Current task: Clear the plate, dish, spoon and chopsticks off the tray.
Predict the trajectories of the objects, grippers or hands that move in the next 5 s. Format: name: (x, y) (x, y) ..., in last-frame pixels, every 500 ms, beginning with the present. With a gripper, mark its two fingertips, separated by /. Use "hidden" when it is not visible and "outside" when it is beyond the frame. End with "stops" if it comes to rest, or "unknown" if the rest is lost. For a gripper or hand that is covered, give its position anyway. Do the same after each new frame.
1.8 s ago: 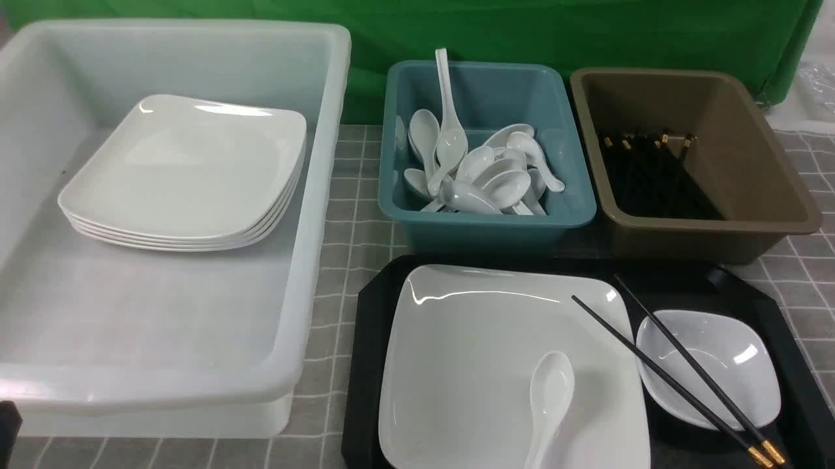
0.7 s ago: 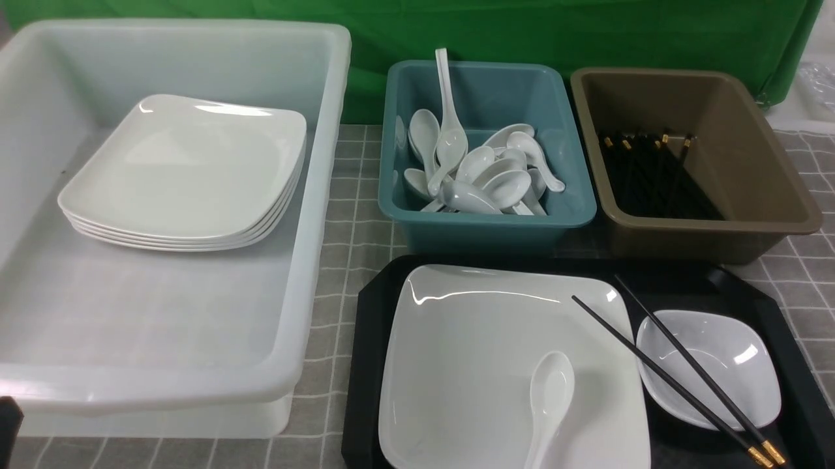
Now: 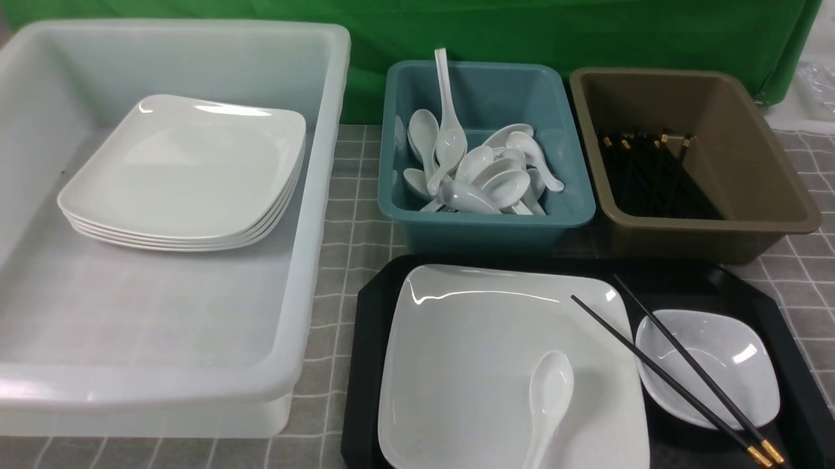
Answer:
black chopsticks with gold ends: (685, 375) (685, 375) (685, 375) (685, 375) (685, 375) (687, 374) (696, 374) (695, 303) (687, 184) (673, 85) (677, 158)
robot's left gripper: outside (250, 297)/(250, 298) (250, 270)/(250, 270) (253, 275)/(254, 276) (230, 283)/(230, 284) (232, 296)/(233, 296) (233, 296)/(233, 296) (234, 295)/(234, 296) (229, 274)/(230, 275) (234, 188)/(235, 188) (254, 260)/(255, 261)
robot's right gripper: outside outside outside (740, 390)/(770, 372) (706, 398)/(759, 373) (679, 392)/(729, 369) (692, 389)/(735, 372) (702, 384)/(714, 379) (680, 356)/(692, 349) (659, 76)/(671, 77) (661, 95)/(693, 93)

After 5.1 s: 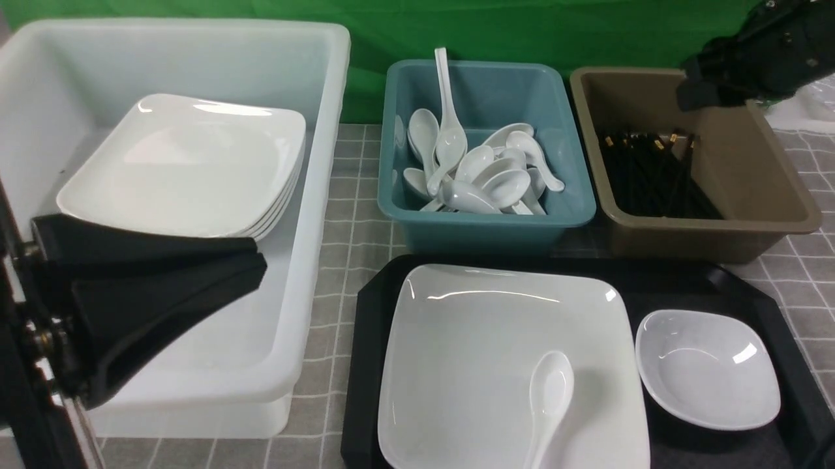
small white dish: (708, 370) (708, 370) (711, 371) (720, 365) (659, 275) (289, 240) (189, 270) (203, 306) (206, 317) stops
robot's left gripper: (250, 265)/(250, 266) (230, 273)/(230, 274) (233, 276)/(234, 277) (234, 280)/(235, 281) (176, 244)/(177, 245) outside outside outside outside outside (125, 339)/(125, 340)
robot's right gripper: (677, 100)/(704, 96) (704, 437)/(726, 394) (685, 434)/(702, 398) (687, 406)/(694, 392) (660, 281)/(665, 275) (161, 241)/(166, 233) (154, 315)/(158, 308) (179, 326)/(193, 306) (169, 352)/(202, 307) (269, 133)/(275, 127) (786, 372)/(792, 367)

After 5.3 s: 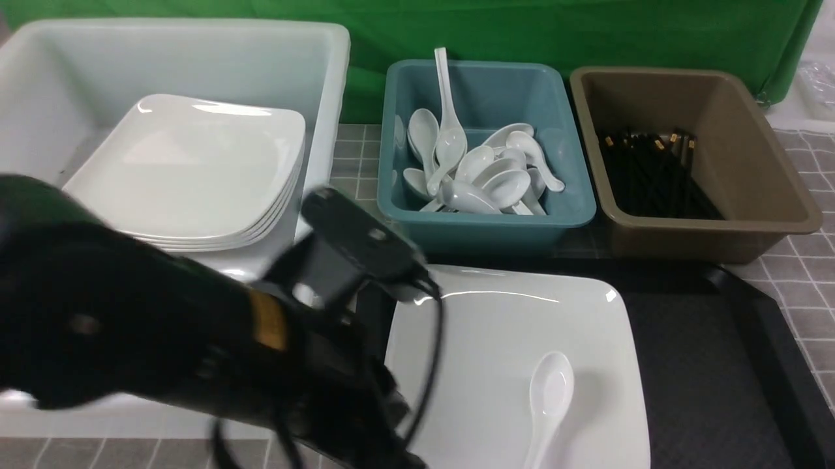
white soup spoon: (548, 409) hidden hidden hidden (562, 195) (467, 166) (454, 177) stops
robot's left gripper: (384, 408)/(385, 408) outside (529, 453)/outside (552, 455)/(555, 458) (534, 149)/(537, 151) (439, 124)/(477, 148) (390, 349)/(390, 350) (397, 439)/outside (411, 436)/outside (426, 432)/outside (429, 455)/outside

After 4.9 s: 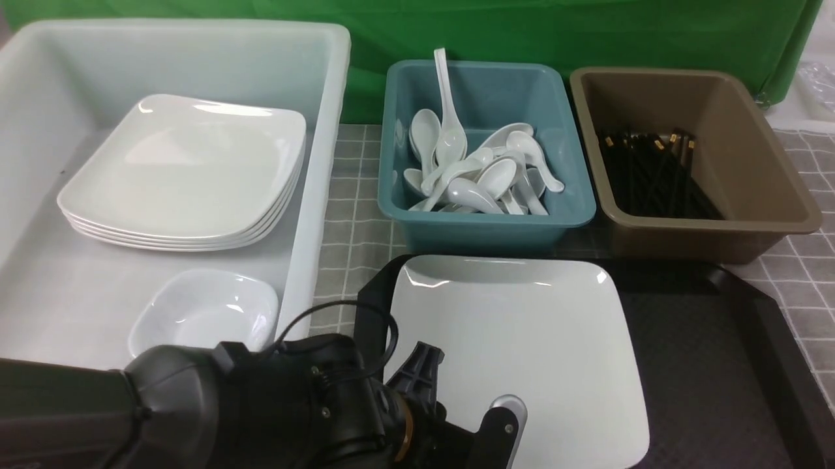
white square plate: (514, 363) (527, 387) (504, 324) (240, 49) (150, 154) (171, 149) (181, 157) stops
robot's left gripper: (423, 444)/(415, 466) outside (434, 417)/(434, 423) (193, 120)/(195, 124) (173, 171)/(174, 174) (198, 189)/(199, 191) (221, 203)/(232, 223) (201, 136)/(243, 167) (116, 163)/(117, 163) (94, 281)/(94, 282) (91, 283)/(92, 284)
robot's right gripper: outside outside outside outside (813, 283)/(815, 280) (809, 303)/(813, 299) (793, 364)/(796, 359) (792, 372)/(795, 365) (780, 405)/(784, 398) (776, 412)/(783, 400) outside

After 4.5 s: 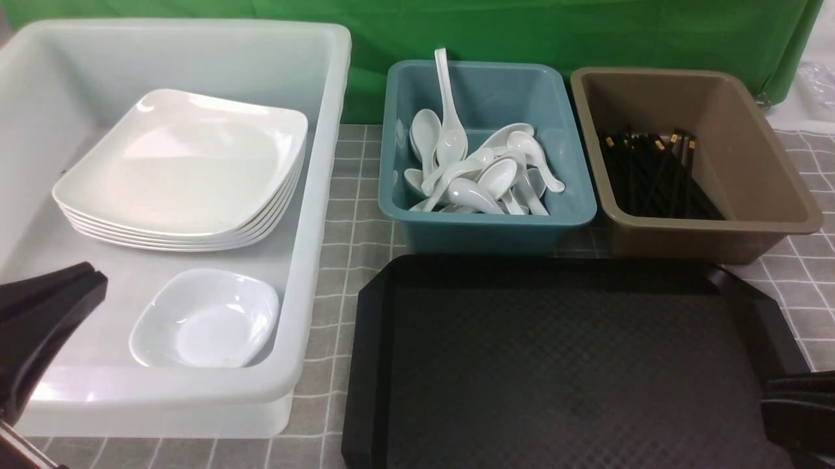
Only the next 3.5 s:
robot's left gripper: (93, 282)/(94, 283) (91, 283)/(92, 284) (91, 283)/(92, 284) (91, 283)/(92, 284) (78, 270)/(79, 270) outside outside outside
robot's right gripper: (776, 412)/(783, 400) outside outside outside stops

